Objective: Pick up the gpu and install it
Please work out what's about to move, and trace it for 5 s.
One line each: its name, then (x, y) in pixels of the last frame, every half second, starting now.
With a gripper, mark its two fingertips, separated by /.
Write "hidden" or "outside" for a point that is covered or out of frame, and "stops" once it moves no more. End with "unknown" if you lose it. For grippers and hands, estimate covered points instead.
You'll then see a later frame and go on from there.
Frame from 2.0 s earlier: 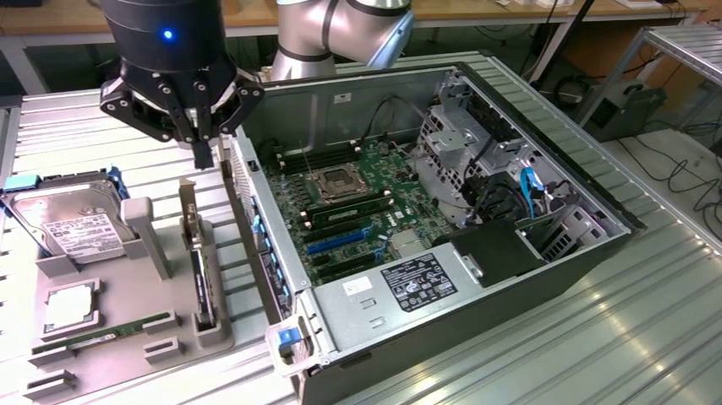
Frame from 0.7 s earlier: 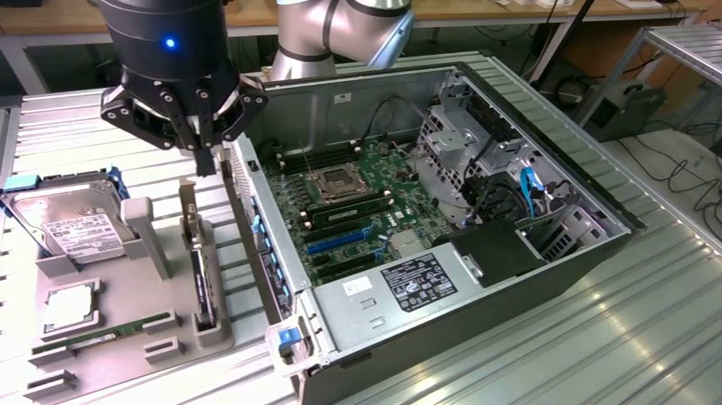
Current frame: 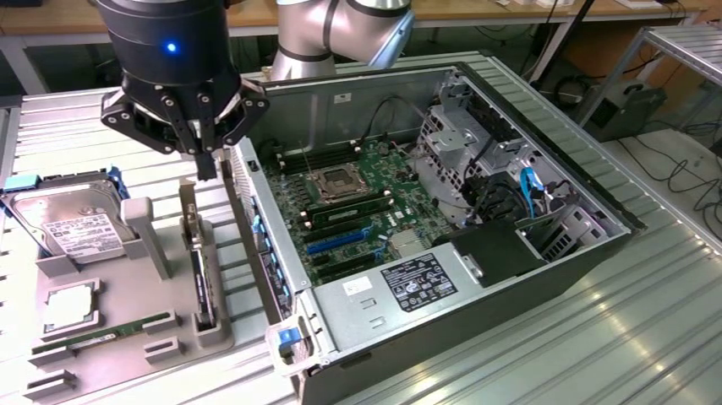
gripper: (209, 173)/(209, 173) (210, 176)/(209, 176) (211, 180)/(211, 180) (212, 183)/(212, 183) (213, 186)/(212, 187) (214, 190)/(214, 190) (215, 193)/(214, 193) (216, 196)/(215, 196) (217, 199)/(216, 199) (218, 202)/(217, 202) (219, 205)/(218, 205)

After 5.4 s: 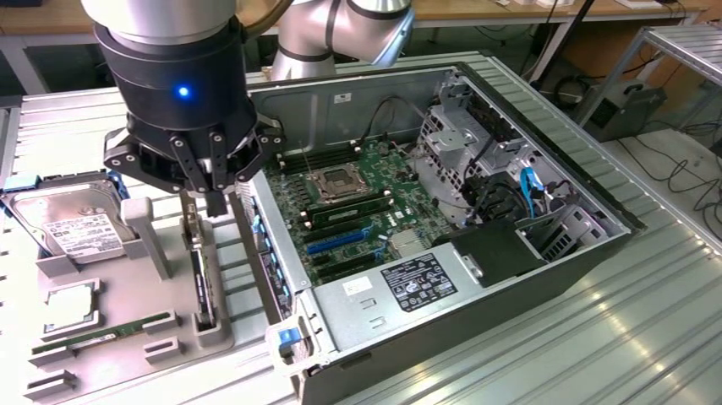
gripper: (219, 208)/(219, 208) (220, 212)/(220, 212) (222, 215)/(221, 216) (223, 219)/(222, 219) (224, 222)/(223, 223) (224, 226)/(224, 226) (226, 230)/(225, 230) (226, 230)/(225, 230) (226, 230)/(225, 230) (227, 230)/(224, 230) (240, 227)/(210, 233)

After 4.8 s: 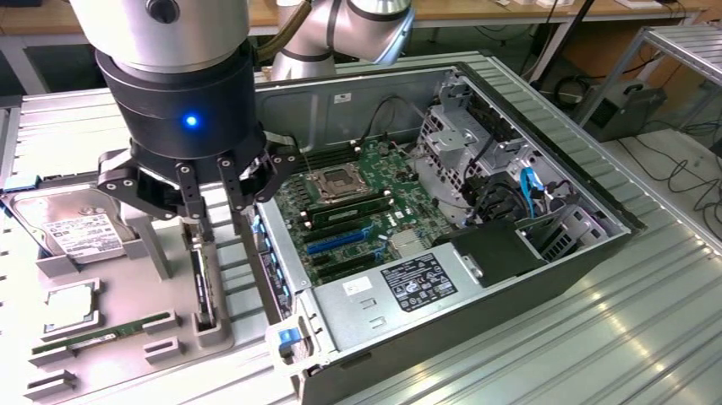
gripper: (238, 227)/(213, 232) (244, 225)/(206, 233) (244, 226)/(205, 234) (243, 226)/(204, 234) (242, 227)/(203, 235) (239, 228)/(200, 236) (237, 239)/(200, 247) (238, 253)/(203, 261) (239, 257)/(204, 266) stops

